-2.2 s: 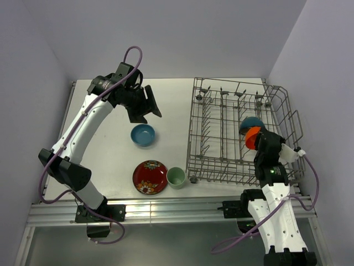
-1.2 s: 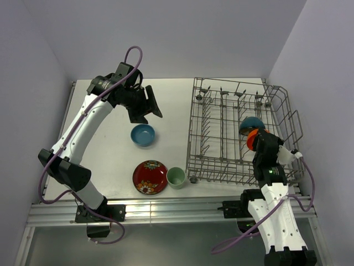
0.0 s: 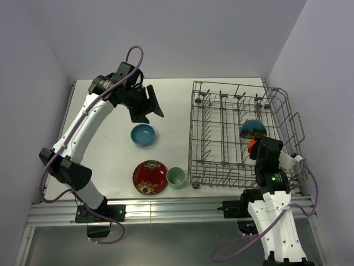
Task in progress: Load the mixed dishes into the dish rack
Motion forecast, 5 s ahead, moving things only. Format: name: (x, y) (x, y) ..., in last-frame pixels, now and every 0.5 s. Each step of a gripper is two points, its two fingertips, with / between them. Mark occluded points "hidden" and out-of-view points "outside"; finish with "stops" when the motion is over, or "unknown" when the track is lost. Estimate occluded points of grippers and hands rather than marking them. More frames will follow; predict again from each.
orange bowl: (259, 146) (259, 147) (258, 148) (257, 148) (256, 151) (256, 155) stops
robot's left gripper: (149, 122)/(163, 116) (149, 125)/(163, 119) (149, 126)/(163, 120) (149, 127)/(162, 120) (148, 129)/(162, 123) (148, 128)/(162, 121) (143, 131)/(156, 124) (129, 144)/(140, 138) (128, 144)/(139, 139) (129, 146)/(138, 142) (134, 141)/(134, 141)
robot's right gripper: (257, 134)/(255, 144) (256, 134)/(254, 145) (257, 133)/(254, 147) (258, 134)/(255, 151) (260, 138)/(258, 155) (258, 135)/(256, 156) (252, 125)/(256, 145) (234, 94)/(250, 107) (224, 107)/(242, 115) (219, 109)/(237, 116) (213, 112)/(232, 117)

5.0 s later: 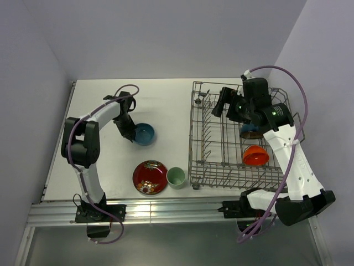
light blue bowl: (143, 134) (151, 105) (161, 99) (166, 99) (168, 99) (170, 99) (169, 101) (169, 102) (167, 109) (161, 122) (162, 125)
robot's left gripper: (133, 141)/(133, 141) (145, 109)/(145, 109) (157, 113)/(157, 113) (162, 112)/(162, 112) (164, 111)/(164, 111) (164, 112)/(164, 112) (165, 114)/(168, 110) (166, 116)/(171, 109) (164, 114)/(164, 114) (151, 135)/(152, 135) (154, 139)/(154, 139)
robot's right gripper: (213, 112)/(232, 117) (200, 104)/(219, 106) (177, 99)/(188, 103) (174, 95)/(180, 102) (174, 96)/(179, 102) (174, 98)/(179, 102) (174, 99)/(180, 103) (174, 101)/(180, 105) (178, 100)/(187, 102) (181, 120)/(194, 116) (171, 126)/(185, 122)

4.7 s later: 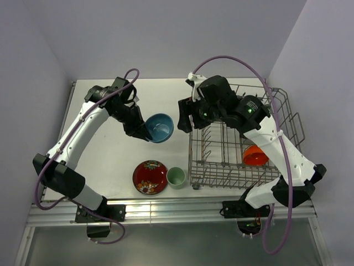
light blue bowl: (159, 128) (164, 122) (166, 120) (166, 118) (152, 117) (135, 107) (140, 98) (157, 93) (164, 93) stops
robot's left gripper: (150, 139)/(151, 139) (158, 134)/(159, 134) (162, 130)/(162, 130) (163, 130)/(163, 129) (148, 123)/(149, 123) (123, 110)/(123, 110) (126, 97)/(126, 97) (144, 91)/(144, 91) (150, 90)/(150, 90) (153, 88)/(153, 88) (152, 86)/(152, 86)
robot's right gripper: (179, 126)/(194, 120) (167, 123)/(179, 122) (170, 119)/(176, 122) (172, 118)/(177, 122) (182, 108)/(192, 111) (179, 109)/(186, 118) (172, 87)/(174, 100) (171, 77)/(171, 88) (172, 75)/(172, 86) (178, 80)/(177, 98) (180, 83)/(179, 102)

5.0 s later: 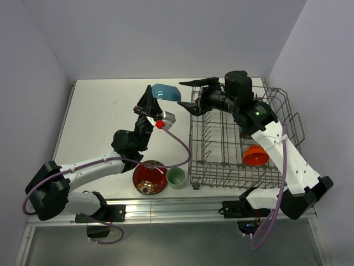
light blue bowl: (166, 93) (167, 94) (167, 98) (168, 101) (168, 101) (167, 100) (166, 97) (168, 95) (200, 93) (229, 104) (252, 105)
robot's left gripper: (152, 86)/(152, 86) (153, 87)/(154, 87) (155, 90)/(156, 91) (155, 93)/(155, 94) (156, 94)/(156, 94) (155, 93)/(156, 94) (154, 94)/(161, 98) (151, 92)/(166, 103) (130, 88)/(150, 96) (123, 72)/(147, 73) (120, 76)/(142, 74)
robot's right gripper: (180, 83)/(179, 102) (178, 85)/(177, 104) (175, 89)/(174, 108) (173, 95)/(173, 112) (173, 97)/(174, 112) (174, 95)/(174, 110) (174, 92)/(174, 107) (177, 90)/(176, 105) (206, 89)/(205, 103) (234, 101)/(234, 114) (262, 101)/(262, 113)

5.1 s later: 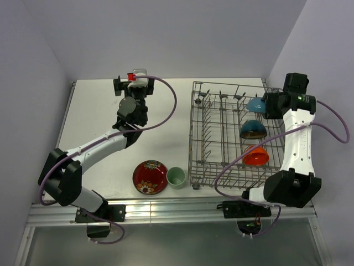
light blue bowl: (258, 105) (258, 105) (257, 108) (254, 112) (252, 115) stops
pale green cup: (176, 178) (176, 178) (176, 178) (176, 178) (176, 178) (176, 178) (176, 178) (176, 178) (176, 178) (175, 178) (168, 168)
robot's left gripper: (120, 76)/(142, 75) (119, 78)/(141, 77) (118, 81)/(140, 80) (118, 83)/(140, 81) (118, 86)/(139, 85) (127, 86)/(144, 83) (137, 105)/(149, 99) (150, 153)/(162, 150) (155, 165)/(166, 164) (158, 175)/(168, 175) (164, 177)/(164, 177)
robot's right gripper: (263, 101)/(263, 113) (263, 101)/(262, 112) (261, 103)/(260, 114) (258, 105)/(258, 116) (259, 104)/(259, 106) (250, 79)/(252, 86) (226, 107)/(233, 112) (226, 109)/(234, 113) (229, 114)/(238, 119) stops

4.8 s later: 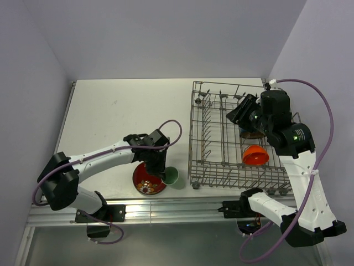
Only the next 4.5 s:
pale green cup: (173, 177) (158, 148) (162, 101) (176, 96) (182, 93) (181, 92) (184, 93) (184, 92) (191, 90) (219, 91)
robot's left gripper: (164, 178)/(165, 178) (150, 150)/(150, 150) (153, 104)/(153, 104) (177, 98)/(177, 98) (169, 94)/(169, 94) (169, 95)/(169, 95) (172, 95)/(172, 95) (171, 94)/(175, 92) (120, 105)/(133, 90) (127, 125)/(143, 113)
robot's right gripper: (228, 115)/(236, 120) (223, 116)/(231, 120) (197, 106)/(207, 113) (195, 96)/(194, 103) (207, 91)/(205, 98) (208, 85)/(201, 92) (199, 83)/(192, 90) (197, 84)/(191, 90) (198, 80)/(198, 87) (221, 89)/(235, 94)

